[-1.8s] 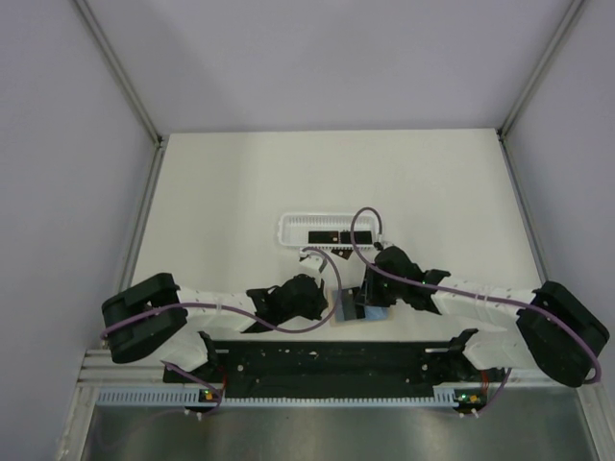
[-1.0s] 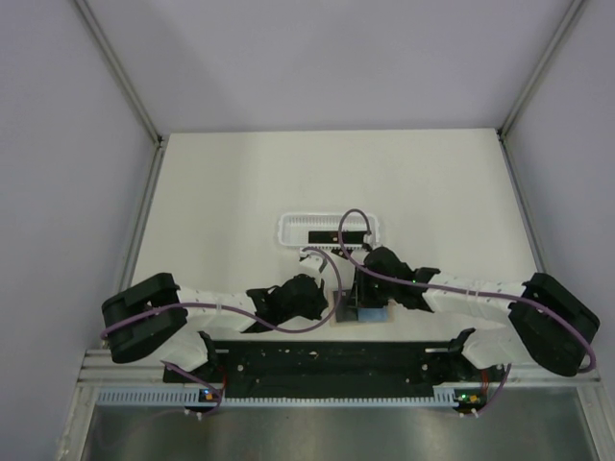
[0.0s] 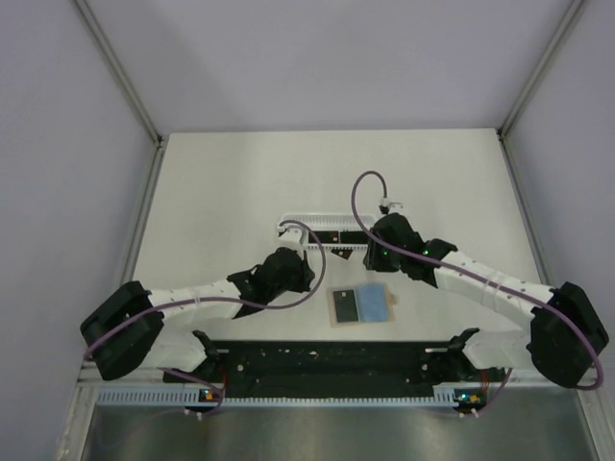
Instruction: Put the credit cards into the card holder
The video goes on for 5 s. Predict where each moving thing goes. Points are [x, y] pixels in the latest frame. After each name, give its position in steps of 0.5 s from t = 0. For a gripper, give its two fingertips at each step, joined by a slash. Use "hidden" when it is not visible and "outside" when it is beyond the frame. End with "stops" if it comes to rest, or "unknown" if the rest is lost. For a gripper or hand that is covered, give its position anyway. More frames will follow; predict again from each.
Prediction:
black credit card: [346, 244] [346, 244] [346, 244] [346, 244] [342, 252] [339, 269] [329, 284] [314, 295] [306, 303] [309, 312] [312, 320]
white plastic basket: [330, 230] [330, 229] [329, 220] [327, 211] stops
black credit card: [323, 237] [324, 236] [323, 226] [321, 216] stops
black credit card: [356, 237] [356, 235] [354, 223] [352, 211] stops
robot's left gripper: [312, 274]/[312, 274] [320, 267]/[320, 267] [316, 244]/[316, 244] [320, 235]/[320, 235] [325, 240]/[325, 240] [322, 250]/[322, 250] [321, 257]/[321, 257] [311, 268]/[311, 268] [300, 285]/[300, 285] [298, 305]/[298, 305] [297, 312]/[297, 312]
robot's right gripper: [366, 261]/[374, 261] [366, 260]/[370, 260] [364, 241]/[368, 241] [359, 225]/[363, 226] [346, 233]/[349, 234] [344, 257]/[347, 258] [341, 273]/[344, 273] [329, 289]/[332, 289] [315, 290]/[318, 290] [313, 293]/[316, 293] [312, 299]/[316, 299]

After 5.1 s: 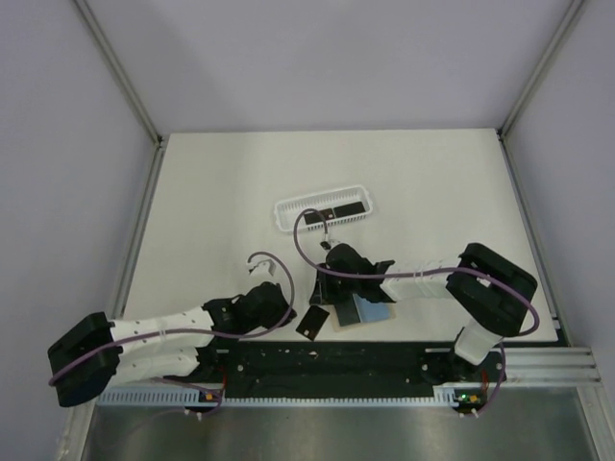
black credit card: [312, 323] [309, 330] [309, 329] [311, 330] [311, 330] [313, 328] [320, 315] [325, 286] [312, 292] stops
robot's left gripper: [293, 313]/[293, 313] [292, 314]/[292, 314] [293, 313]/[293, 313] [299, 320]/[299, 320] [301, 323]/[301, 323] [300, 324]/[300, 324] [285, 315]/[292, 315] [283, 276]/[297, 278] [292, 273]/[303, 277] [311, 282]/[311, 282] [313, 283]/[313, 283]
robot's right gripper: [312, 302]/[316, 302] [309, 310]/[312, 309] [320, 325]/[328, 324] [322, 345]/[330, 346] [317, 341]/[326, 343] [315, 342]/[316, 342] [324, 329]/[324, 329] [329, 303]/[329, 303] [322, 305]/[322, 305] [323, 303]/[323, 303] [321, 284]/[321, 281]

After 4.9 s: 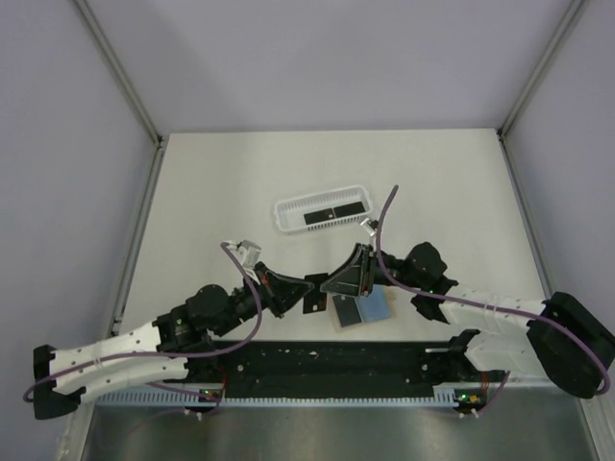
black credit card: [315, 293] [311, 287] [313, 286] [313, 285] [329, 283] [368, 279] [384, 281] [384, 288] [390, 295] [392, 299] [391, 303]
robot's left gripper: [313, 283]/[313, 283] [309, 278]/[309, 278] [311, 277]/[311, 277] [311, 275]/[311, 275] [291, 267]/[311, 275] [294, 270]/[316, 276] [298, 267]/[320, 272] [327, 278]/[336, 282] [349, 286]/[354, 289] [370, 293]/[374, 295] [368, 303]/[372, 306]
robot's right gripper: [322, 287]/[321, 284] [319, 281]/[318, 279] [319, 283]/[318, 281] [318, 282]/[318, 282] [328, 268]/[328, 268] [372, 275]/[372, 275] [387, 277]/[387, 277] [386, 286]/[386, 286] [392, 291]/[392, 291] [392, 295]/[392, 295] [392, 299]/[392, 299]

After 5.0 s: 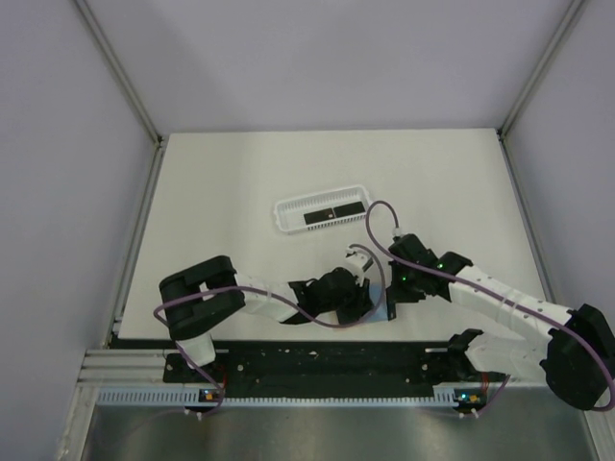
tan card holder with blue sleeves: [361, 305] [353, 307] [345, 308] [345, 308] [345, 308] [345, 308] [344, 308] stops
black credit card: [347, 308] [339, 310] [332, 312] [332, 312] [332, 312] [332, 312] [330, 312] [326, 313] stops
black credit card: [391, 303] [383, 298] [376, 292] [373, 290] [374, 286] [371, 289] [369, 291] [363, 295] [360, 294] [366, 290] [371, 294]
robot's left gripper: [368, 303]/[372, 306] [352, 307]/[356, 309] [351, 307]/[354, 308] [351, 307]/[354, 308] [351, 307]/[354, 308] [351, 307]/[354, 308] [348, 307]/[351, 308] [345, 308]/[348, 309] [344, 306]/[347, 307] [343, 307]/[345, 308] [340, 310]/[343, 311]
robot's right gripper: [392, 299]/[392, 299] [393, 301]/[393, 301] [378, 289]/[378, 289] [376, 288]/[376, 288] [377, 283]/[377, 283] [374, 286]/[374, 286] [370, 288]/[370, 288] [365, 294]/[365, 294] [359, 294]/[359, 294] [368, 288]/[368, 288] [373, 291]/[373, 291]

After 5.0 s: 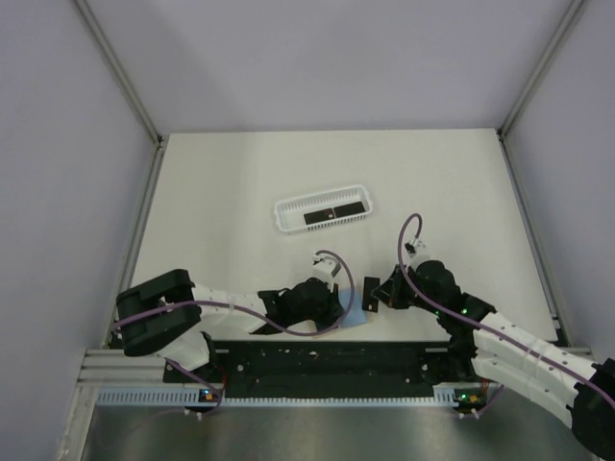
robot's left gripper: [340, 310]/[343, 311] [340, 310]/[342, 311] [340, 310]/[342, 311] [340, 310]/[342, 311] [344, 303]/[346, 304] [351, 303]/[354, 305] [351, 305]/[353, 306] [344, 308]/[346, 309] [337, 310]/[339, 311] stops
robot's right gripper: [373, 291]/[373, 291] [373, 293]/[373, 293] [369, 291]/[369, 291] [361, 292]/[361, 292] [375, 292]/[375, 292] [379, 293]/[379, 293] [381, 293]/[381, 293] [381, 293]/[381, 293] [382, 293]/[382, 293] [373, 283]/[373, 283] [363, 295]/[363, 295]

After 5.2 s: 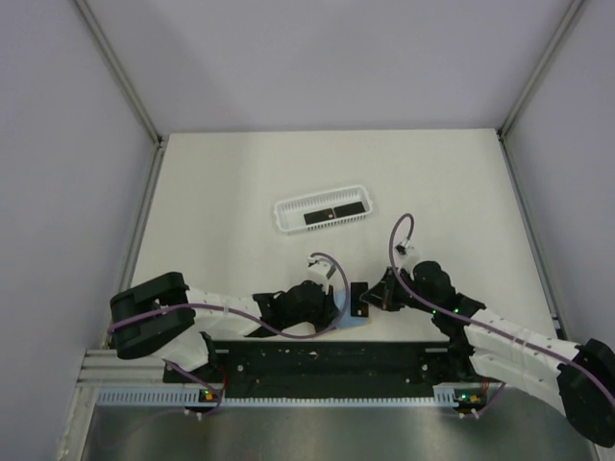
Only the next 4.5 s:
black credit card: [359, 300] [358, 304] [354, 304] [350, 304] [345, 301] [335, 305] [330, 303] [334, 305] [336, 310] [334, 311]
robot's left gripper: [336, 310]/[337, 311] [334, 311]/[335, 311] [334, 311]/[335, 311] [330, 308]/[332, 309] [326, 292]/[329, 293] [304, 287]/[307, 288] [300, 292]/[304, 293] [299, 299]/[300, 300] [297, 314]/[297, 314] [301, 318]/[301, 318]
robot's right gripper: [362, 296]/[362, 296] [362, 301]/[362, 301] [356, 301]/[356, 301] [352, 301]/[352, 301] [350, 299]/[350, 299] [331, 300]/[331, 300] [331, 299]/[331, 299] [338, 304]/[338, 304] stops

